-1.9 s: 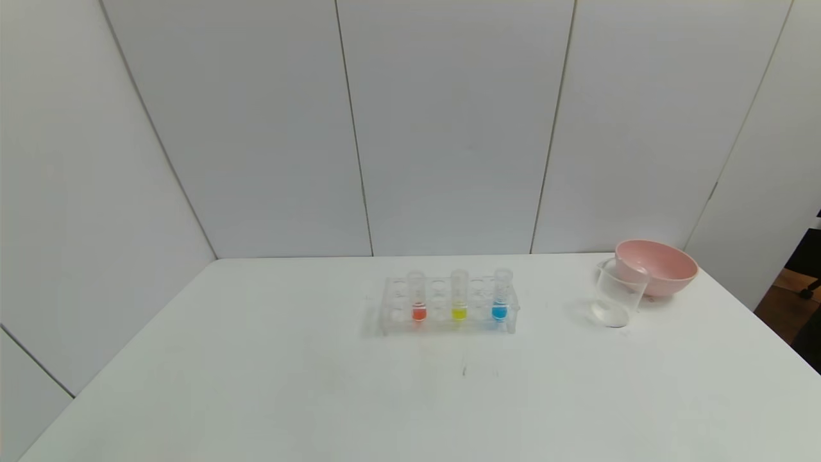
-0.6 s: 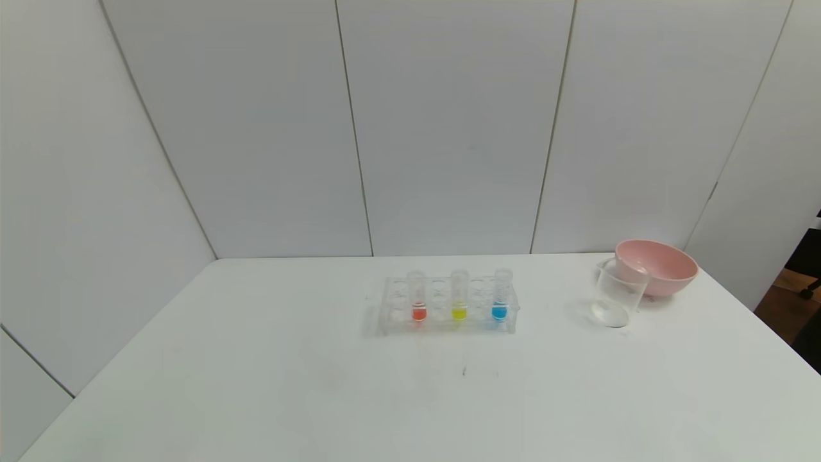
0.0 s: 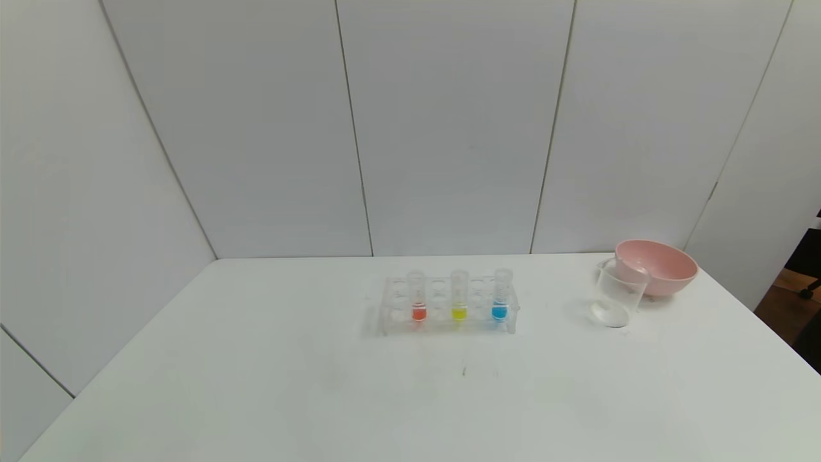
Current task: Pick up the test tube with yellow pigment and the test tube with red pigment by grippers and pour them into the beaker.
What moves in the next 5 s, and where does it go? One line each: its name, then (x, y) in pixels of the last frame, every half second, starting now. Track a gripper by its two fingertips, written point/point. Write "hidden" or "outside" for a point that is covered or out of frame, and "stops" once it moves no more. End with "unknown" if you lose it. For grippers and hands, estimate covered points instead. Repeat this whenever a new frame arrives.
robot's right gripper: outside outside (786, 271)/outside (661, 290)/(748, 277) (571, 315)/(650, 300) (491, 324)/(568, 310) (442, 331)/(514, 315) (409, 341)/(475, 327) (393, 327)/(457, 319) (384, 326)/(444, 318) (390, 304)/(445, 300)

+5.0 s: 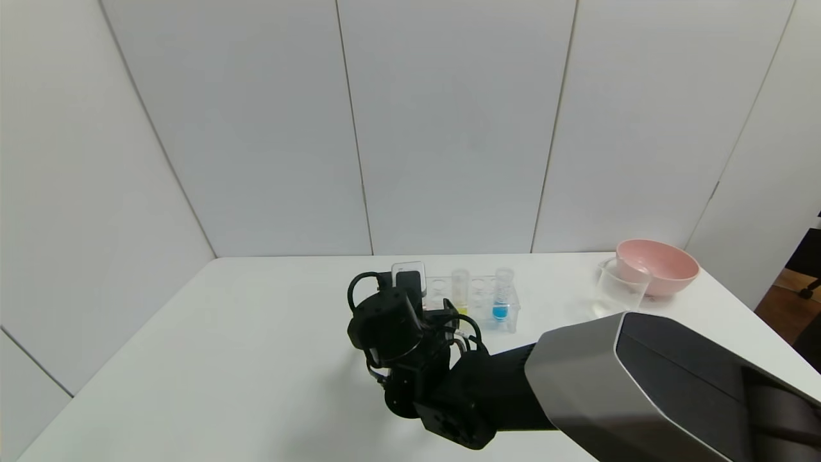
robot's right gripper: (390, 304)/(445, 300) (391, 288)/(444, 287) (395, 284)/(446, 282) (394, 285)/(445, 283) (407, 285)/(430, 284) (412, 285)/(426, 284) (413, 271)/(428, 270) (410, 257)/(426, 256) (406, 294)/(422, 290) (457, 338)/(471, 328) (594, 315)/(602, 304)

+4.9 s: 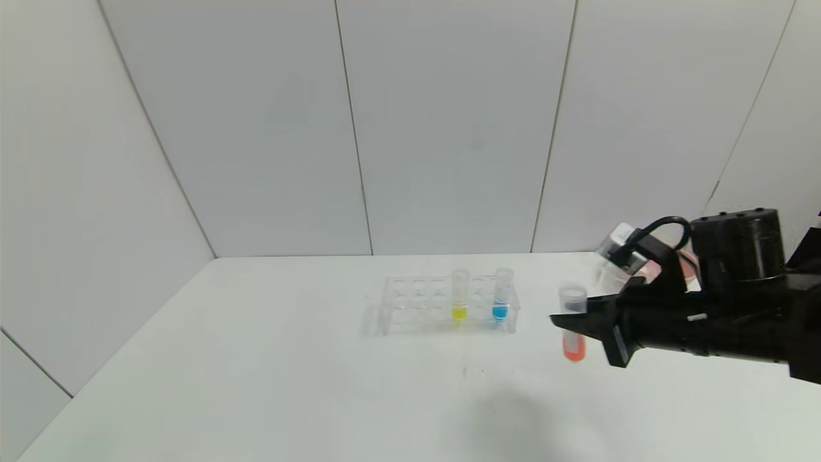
test tube with red pigment: (573, 322) (624, 300) (674, 277) (713, 258) (700, 255) (674, 255) (672, 255) (677, 255) stops
robot's right gripper: (560, 318)/(569, 308) (653, 290)/(661, 281) (686, 273)/(693, 265) (698, 260)/(703, 249) (674, 259)/(677, 248) (654, 262)/(657, 250) (654, 260)/(657, 248) (662, 261)/(665, 248) (660, 263)/(662, 250) (666, 261)/(668, 248) (669, 258)/(670, 244)

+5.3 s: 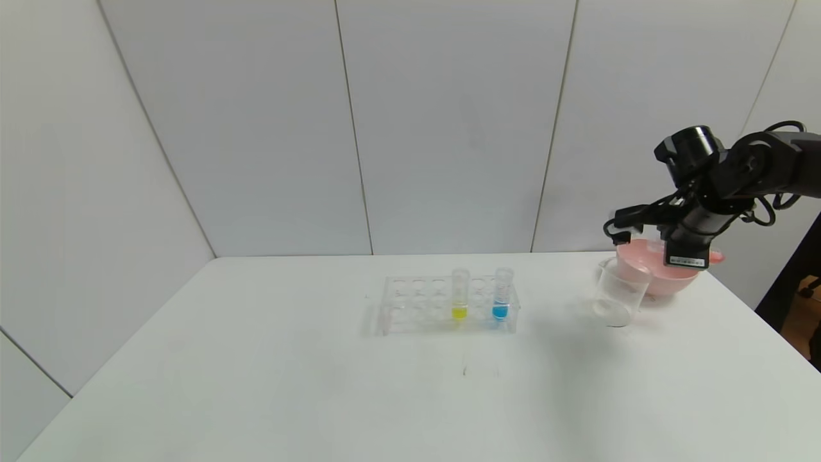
test tube with red pigment: (682, 253) (686, 247) (689, 237) (691, 230) (687, 227) (677, 224) (669, 228) (684, 200) (696, 171) (687, 195) (678, 221)
robot's right gripper: (668, 258)/(669, 244) (673, 254)/(672, 240) (677, 243)/(676, 229) (680, 239)/(677, 224) (680, 236)/(677, 221) (665, 234)/(666, 219) (639, 233)/(647, 223) (674, 203)/(684, 197) (685, 163)/(698, 162) (672, 178)/(685, 177) (669, 212)/(681, 212)

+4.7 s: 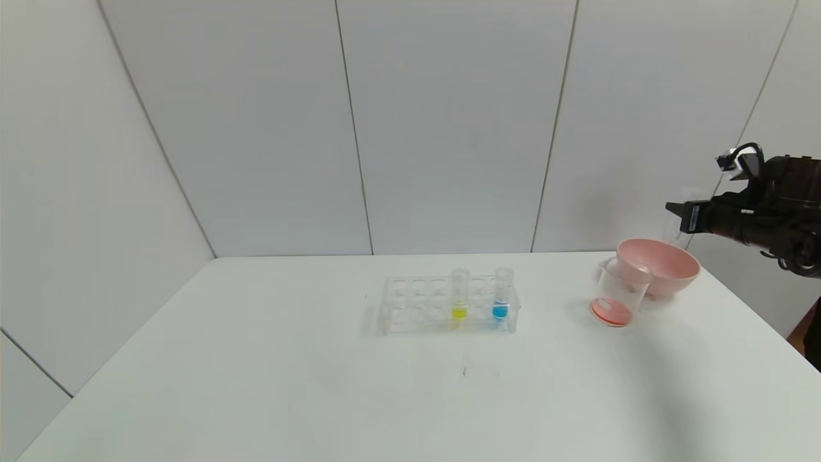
test tube with red pigment: (680, 216) (676, 226) (670, 234) (657, 255) (652, 272) (652, 272) hidden hidden (652, 272) stops
robot's right gripper: (670, 207)/(682, 206) (667, 219)/(679, 219) (664, 222)/(676, 223) (654, 222)/(685, 223) (649, 222)/(690, 222) (641, 214)/(692, 216) (599, 242)/(659, 243) (546, 275)/(617, 273) (475, 304)/(547, 300) (443, 315)/(509, 310) (433, 315)/(494, 311)

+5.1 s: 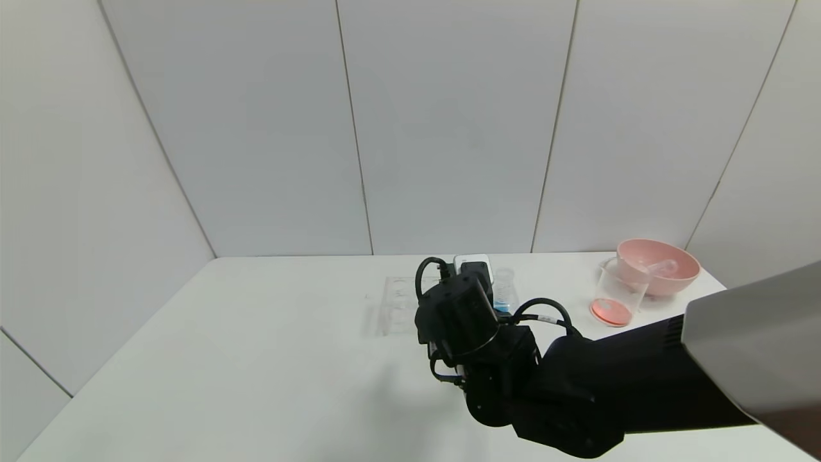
robot's right gripper: (432, 314)/(493, 310) (433, 298)/(488, 298) (435, 284)/(487, 284) (437, 284)/(489, 284) (439, 285)/(488, 285) (455, 286)/(470, 286) (456, 287)/(470, 286) (456, 275)/(470, 274) (455, 259)/(470, 259) (456, 262)/(472, 261) (461, 297)/(476, 291)

